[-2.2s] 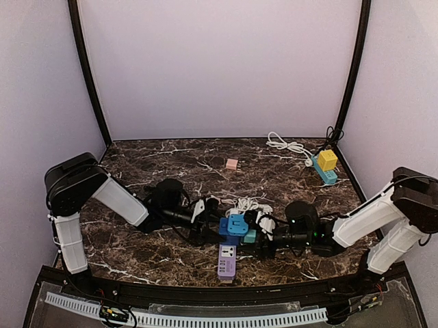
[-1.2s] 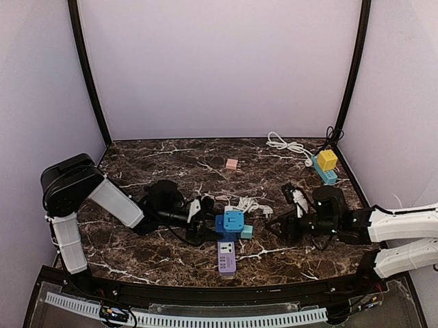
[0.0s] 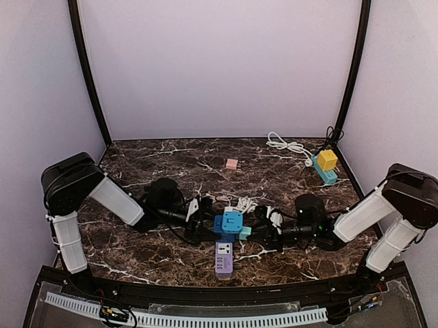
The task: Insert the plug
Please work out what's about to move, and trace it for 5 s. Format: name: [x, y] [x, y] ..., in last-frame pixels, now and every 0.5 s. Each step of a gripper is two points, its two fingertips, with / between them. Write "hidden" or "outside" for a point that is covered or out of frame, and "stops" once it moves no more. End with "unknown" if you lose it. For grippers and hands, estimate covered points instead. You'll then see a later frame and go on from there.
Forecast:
robot's left gripper: [222, 221]/[220, 235] [221, 221]/[218, 235] [220, 221]/[218, 235] [219, 223]/[217, 237] [216, 217]/[214, 240] [200, 195]/[202, 227] [140, 178]/[159, 189] [128, 190]/[145, 193] [151, 187]/[165, 195] [168, 184]/[174, 196] [173, 192]/[175, 198]
robot's right gripper: [248, 237]/[249, 230] [245, 237]/[246, 230] [243, 237]/[243, 230] [246, 245]/[249, 229] [256, 246]/[262, 228] [254, 214]/[270, 192] [265, 180]/[287, 173] [271, 161]/[294, 162] [256, 159]/[280, 165] [251, 156]/[275, 164] [252, 158]/[276, 166]

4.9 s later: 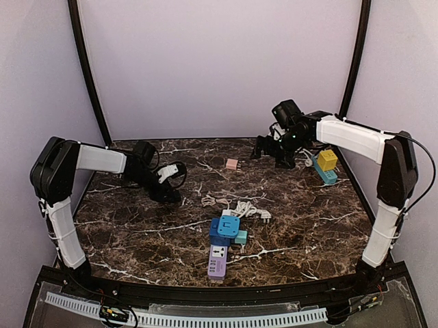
black power adapter: [172, 197] [172, 190] [183, 132] [189, 134] [191, 142] [193, 141] [196, 139] [185, 145] [183, 141] [189, 131] [192, 127]
robot's left gripper: [172, 191]/[175, 199] [174, 185]/[176, 190] [180, 124]/[184, 132] [186, 130]/[191, 139] [187, 138]/[192, 146] [186, 135]/[191, 144] [175, 121]/[182, 143] [189, 141]/[189, 154] [187, 142]/[187, 147] [182, 130]/[185, 135] [185, 121]/[187, 126]
robot's right gripper: [252, 158]/[276, 166] [250, 149]/[273, 156] [217, 116]/[236, 122] [187, 131]/[206, 130] [189, 141]/[198, 139] [191, 140]/[195, 139] [204, 137]/[206, 130] [191, 146]/[190, 137] [188, 146]/[188, 137] [185, 120]/[209, 112] [190, 114]/[207, 127]

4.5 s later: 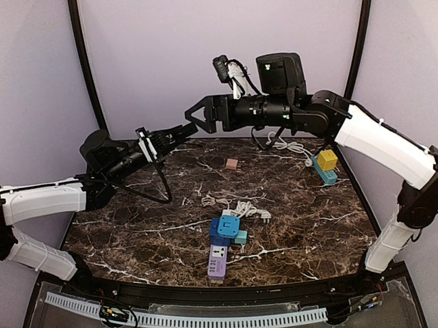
purple power strip: [218, 255] [218, 255] [218, 255] [218, 255] [218, 255] [218, 255] [219, 254] [223, 250] [223, 239] [223, 232] [224, 232]
blue cube adapter: [224, 230] [224, 230] [224, 230] [224, 230] [224, 230] [224, 230] [225, 229] [226, 223] [219, 212] [214, 205] [215, 206]
black power adapter: [189, 130] [192, 127] [190, 125] [190, 132] [246, 131] [279, 172] [282, 186] [275, 187] [248, 205] [229, 220] [230, 222]
bundled white cord: [249, 211] [249, 211] [249, 211] [249, 211] [249, 211] [249, 211] [249, 211] [248, 208] [230, 195] [218, 187] [218, 187]
thin pink cable: [215, 201] [215, 201] [215, 201] [215, 201] [215, 201] [215, 201] [215, 201] hidden hidden [183, 195] [183, 195]
robot's left gripper: [182, 128]/[185, 133] [185, 122]/[188, 126] [187, 121]/[190, 125] [184, 125]/[194, 140] [195, 170]/[199, 206] [213, 213]/[206, 239] [218, 219]/[215, 237] [214, 214]/[217, 226] [205, 204]/[213, 213] stops
robot's right gripper: [186, 115]/[211, 111] [189, 115]/[206, 128] [187, 124]/[195, 131] [190, 128]/[197, 134] [240, 130]/[248, 133] [276, 176]/[284, 175] [281, 185]/[289, 184] [274, 185]/[281, 183] [236, 213]/[243, 210] [224, 220]/[231, 216] [229, 224]/[235, 219]

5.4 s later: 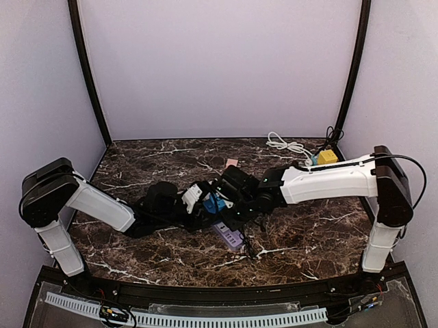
purple power strip: [224, 232] [224, 232] [225, 234] [226, 238] [227, 245] [227, 253] stops
blue cube adapter: [215, 206] [215, 206] [217, 208] [220, 211] [223, 217] [227, 225] stops
small mint plug: hidden hidden hidden hidden [240, 219] [245, 228] stops
black power adapter: [228, 220] [227, 220] [227, 223] [228, 228] [230, 235] [231, 244] stops
pink plug: [232, 164] [232, 164] [232, 164] [232, 164] [232, 164] [232, 164] [232, 164] [232, 165] [229, 166] [226, 167] [223, 167]
bundled white cord: [218, 187] hidden hidden hidden [225, 194] [229, 201] stops
thin pink cable: [183, 195] [183, 195] hidden hidden hidden [201, 207] stops
robot's left gripper: [207, 205]/[215, 215] [207, 205]/[215, 215] [207, 205]/[215, 215] [206, 205]/[214, 215] [217, 220]/[219, 234] [209, 206]/[210, 234] [171, 174]/[187, 184] [168, 181]/[185, 186] stops
robot's right gripper: [226, 221]/[233, 216] [226, 224]/[232, 220] [225, 225]/[233, 220] [223, 229]/[249, 213] [247, 191]/[273, 188] [283, 151]/[309, 155] [256, 133]/[277, 135] [227, 160]/[242, 158] [218, 170]/[233, 164] [227, 174]/[237, 167] [225, 173]/[230, 169]

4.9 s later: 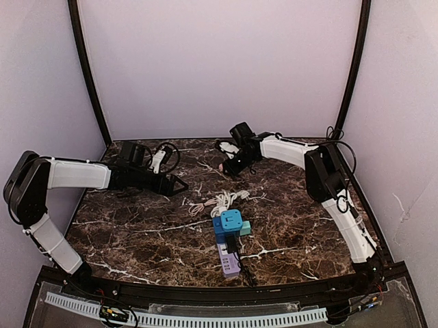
pink plug: [224, 167] [220, 161] [207, 155] [195, 162] [187, 182] [178, 189] [171, 194] [178, 184] [181, 179] [185, 176] [187, 169]
robot's left gripper: [168, 181]/[184, 187] [175, 172]/[188, 175] [170, 122]/[172, 153] [172, 139]/[171, 179] [174, 166]/[172, 191] [177, 181]/[174, 199] [176, 184]/[176, 190] [177, 177]/[177, 184] [180, 179]/[182, 184] [181, 176]/[183, 181] [183, 171]/[186, 175]
robot's right gripper: [225, 174]/[232, 168] [222, 161]/[228, 154] [209, 136]/[213, 125] [203, 174]/[206, 161] [187, 195]/[190, 183] [180, 199]/[183, 188] [175, 202]/[178, 191] [190, 177]/[208, 159] [307, 150]/[333, 154] [320, 158]/[342, 159] [320, 160]/[339, 158]

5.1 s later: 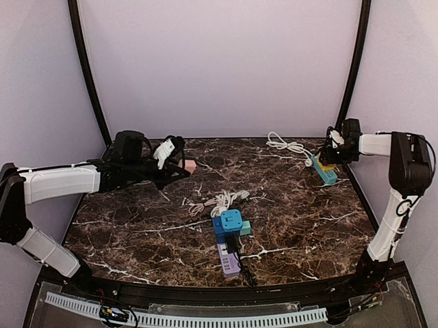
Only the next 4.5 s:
pink plug: [187, 166] [185, 162] [187, 163] [190, 173] [191, 178] [190, 178] [189, 179] [187, 168] [192, 121] [192, 108]
teal power strip: [324, 170] [317, 171] [280, 190] [265, 202] stops
yellow cube adapter: [327, 161] [320, 161] [282, 180] [266, 191] stops
long looped white cord: [289, 147] [284, 145] [260, 158] [248, 164] hidden hidden hidden [247, 165] stops
robot's left gripper: [183, 167]/[186, 171] [181, 162]/[183, 165] [184, 163]/[186, 167] [190, 176]/[191, 180] [190, 177]/[190, 182] [189, 178]/[189, 183] [188, 180]/[188, 186] [187, 161]/[188, 189] [190, 126]/[188, 140] [193, 109]/[190, 118]
robot's right gripper: [320, 160]/[336, 158] [320, 158]/[332, 157] [276, 181]/[288, 175] [261, 200]/[278, 188] [230, 178]/[241, 152] [189, 189]/[192, 172] [188, 185]/[190, 177] [187, 174]/[190, 165] [193, 119]/[198, 110] [191, 116]/[196, 107]

